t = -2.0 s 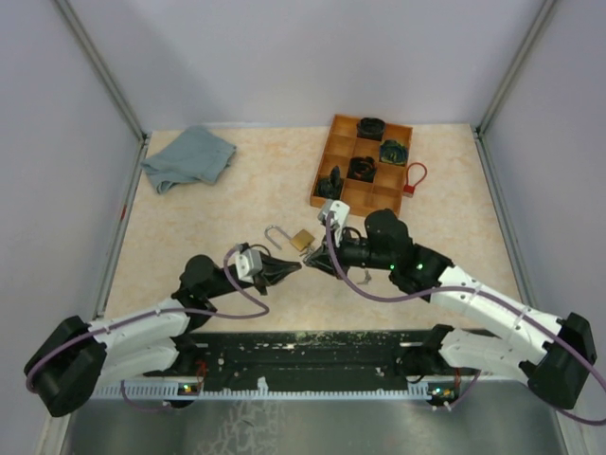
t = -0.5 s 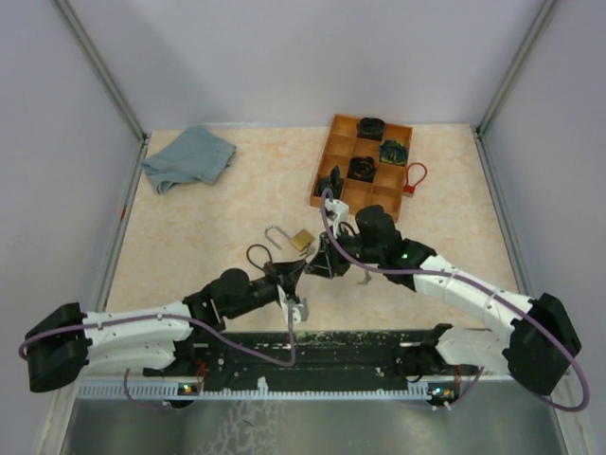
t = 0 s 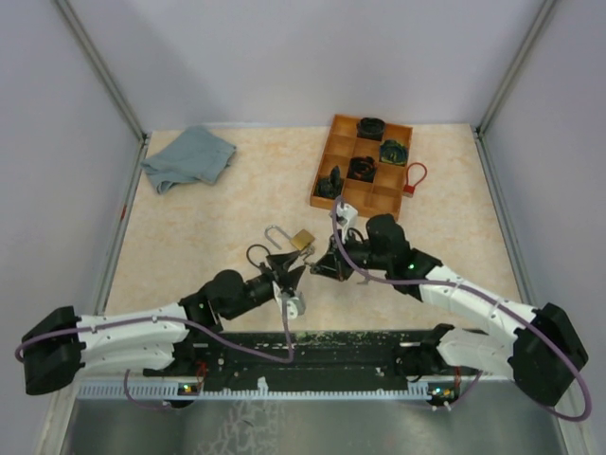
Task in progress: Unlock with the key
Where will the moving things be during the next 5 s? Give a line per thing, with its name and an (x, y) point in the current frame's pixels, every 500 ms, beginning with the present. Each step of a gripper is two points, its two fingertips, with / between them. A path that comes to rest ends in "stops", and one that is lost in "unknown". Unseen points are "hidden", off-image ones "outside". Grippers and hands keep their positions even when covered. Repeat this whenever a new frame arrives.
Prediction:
small silver keys: (310, 264) (317, 261) (322, 259) (321, 262) (320, 264) stops
robot's left gripper: (301, 252)/(305, 265) (296, 253)/(303, 265) (303, 263)/(307, 272) (312, 266)/(314, 273) (316, 266)/(317, 271) (318, 267)/(319, 270) (318, 264)/(319, 267) (318, 266)/(318, 266) (316, 266)/(316, 266) stops
robot's right gripper: (311, 269)/(312, 268) (319, 262)/(320, 261) (322, 260)/(323, 259) (322, 263)/(323, 261) (321, 265)/(322, 264) (321, 266)/(321, 265) (320, 267)/(320, 265) (320, 267)/(320, 265) (320, 268)/(321, 267) (317, 268)/(318, 266) (318, 274)/(322, 264)

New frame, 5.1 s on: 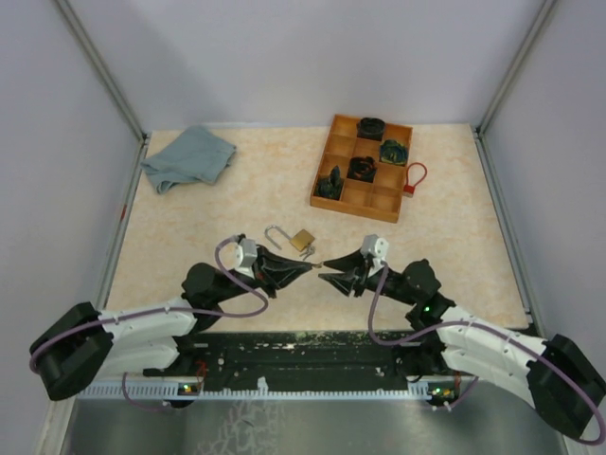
small silver keys: (316, 265) (317, 268) (315, 276) (314, 274) (314, 274) (315, 273) (311, 269) (311, 274) (313, 284) stops
robot's left gripper: (311, 265)/(311, 265) (312, 268)/(312, 268) (312, 276)/(312, 276) (310, 272)/(310, 272) (311, 271)/(311, 271) (311, 270)/(311, 270) (297, 262)/(302, 272) (302, 266)/(307, 279) (311, 278)/(313, 291) (314, 283)/(315, 286) (314, 285)/(314, 285)
robot's right gripper: (319, 273)/(323, 263) (319, 273)/(324, 260) (317, 271)/(321, 259) (316, 279)/(320, 265) (313, 284)/(316, 271) (311, 278)/(311, 275) (312, 272)/(312, 271) (310, 279)/(311, 278) (314, 286)/(314, 285) (314, 290)/(315, 289) (314, 292)/(315, 283)

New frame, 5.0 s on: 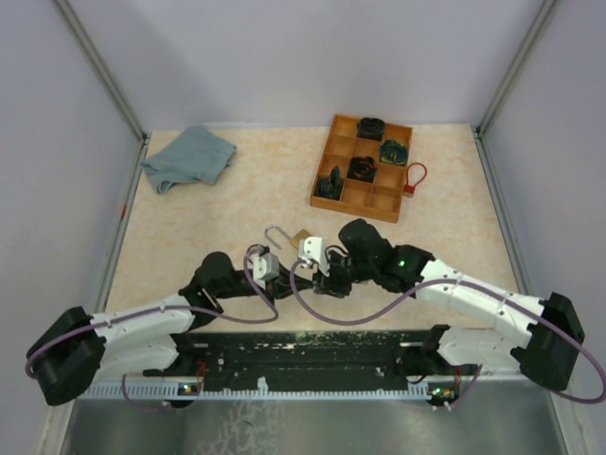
small silver keys: (313, 284) (298, 269) (299, 267) (300, 269) (299, 259) (306, 256) (308, 258) (310, 258) (311, 257) (309, 254) (305, 259)
robot's left gripper: (313, 284)/(313, 284) (292, 265)/(292, 265) (294, 265)/(294, 265) (296, 268)/(296, 268) (295, 258)/(299, 273) (292, 248)/(302, 266) (301, 247)/(312, 265) (307, 246)/(315, 259) (311, 251)/(313, 254) (310, 252)/(312, 255) (301, 256)/(302, 259)
robot's right gripper: (314, 292)/(315, 282) (313, 273)/(316, 261) (305, 272)/(307, 261) (303, 272)/(303, 268) (302, 259)/(302, 258) (309, 255)/(309, 255) (313, 259)/(314, 259) (313, 259)/(313, 258) (313, 259)/(313, 258) (305, 252)/(312, 249) (312, 266)/(318, 257)

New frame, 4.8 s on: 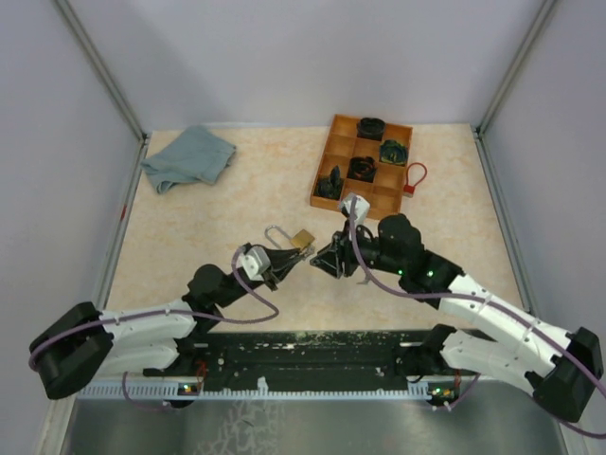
small silver keys: (306, 253) (303, 270) (305, 272) (306, 271) (305, 268) (307, 266) (309, 268) (309, 271) (309, 273) (309, 271) (306, 257)
robot's left gripper: (302, 251)/(304, 254) (304, 263)/(305, 266) (307, 267)/(307, 271) (308, 267)/(309, 270) (305, 264)/(306, 267) (294, 261)/(298, 270) (294, 260)/(301, 278) (305, 263)/(310, 279) (310, 268)/(312, 278) (310, 270)/(310, 270) (303, 247)/(303, 247)
robot's right gripper: (310, 260)/(317, 253) (309, 277)/(314, 265) (298, 281)/(301, 266) (295, 279)/(298, 265) (301, 270)/(301, 268) (304, 265)/(305, 264) (308, 272)/(308, 270) (307, 273)/(307, 272) (306, 273)/(306, 272) (306, 273)/(306, 271) (310, 287)/(315, 269)

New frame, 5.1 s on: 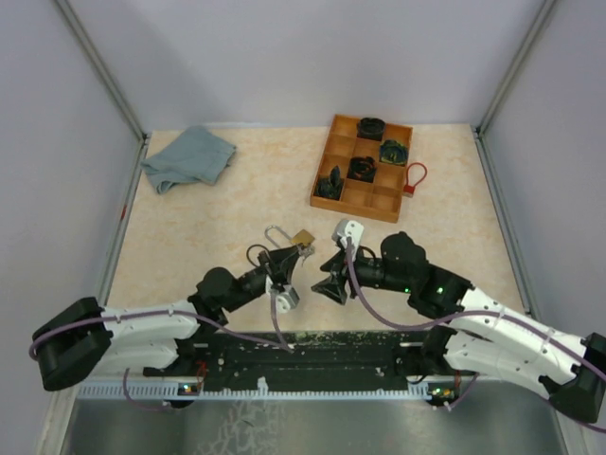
small silver keys: (305, 252) (324, 253) (323, 257) (322, 260) (317, 257) (321, 260) (318, 263) (317, 264) (319, 263) (324, 261) (331, 261)
robot's left gripper: (304, 245)/(304, 245) (320, 241)/(320, 241) (320, 239)/(320, 239) (315, 250)/(315, 250) (316, 256)/(316, 256) (312, 254)/(312, 254) (312, 254)/(312, 254) (311, 254)/(311, 254) (310, 252)/(311, 255) (287, 237)/(306, 261) (262, 260)/(288, 269)
robot's right gripper: (311, 286)/(319, 268) (325, 259)/(338, 247) (325, 251)/(339, 242) (317, 245)/(331, 235) (314, 253)/(327, 242) (318, 252)/(325, 244) (313, 263)/(315, 259) (315, 261)/(316, 259) (317, 261)/(317, 260) (324, 257)/(324, 257) (330, 257)/(330, 257)

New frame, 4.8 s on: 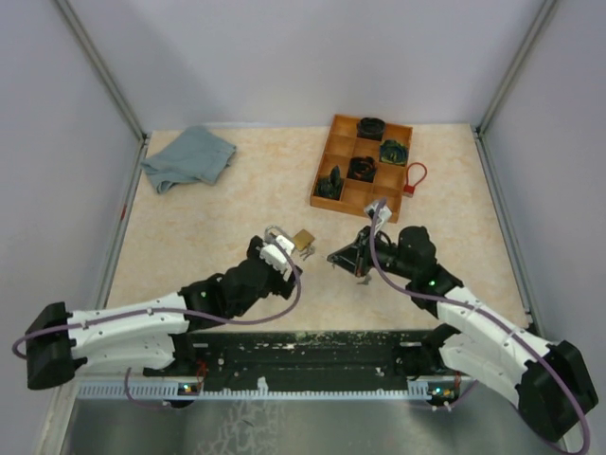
small silver keys: (330, 261) (332, 262) (333, 263) (333, 264) (329, 275) (318, 283) (303, 275) (296, 264) (299, 259) stops
black cable padlock: hidden (264, 264) (264, 264) (264, 264) (263, 263) (265, 254) (269, 239) (273, 231) stops
robot's left gripper: (274, 250)/(299, 268) (250, 280)/(275, 275) (261, 276)/(284, 266) (263, 282)/(281, 274) (265, 278)/(275, 274) (265, 271)/(274, 265) (276, 254)/(282, 247) (280, 246)/(284, 239) (283, 247)/(287, 240) stops
robot's right gripper: (328, 256)/(329, 256) (330, 258)/(331, 257) (331, 259)/(331, 259) (331, 260)/(332, 259) (332, 263)/(333, 262) (320, 281)/(321, 281) (303, 269)/(304, 268) (297, 263)/(298, 263) (300, 257)/(301, 256) stops

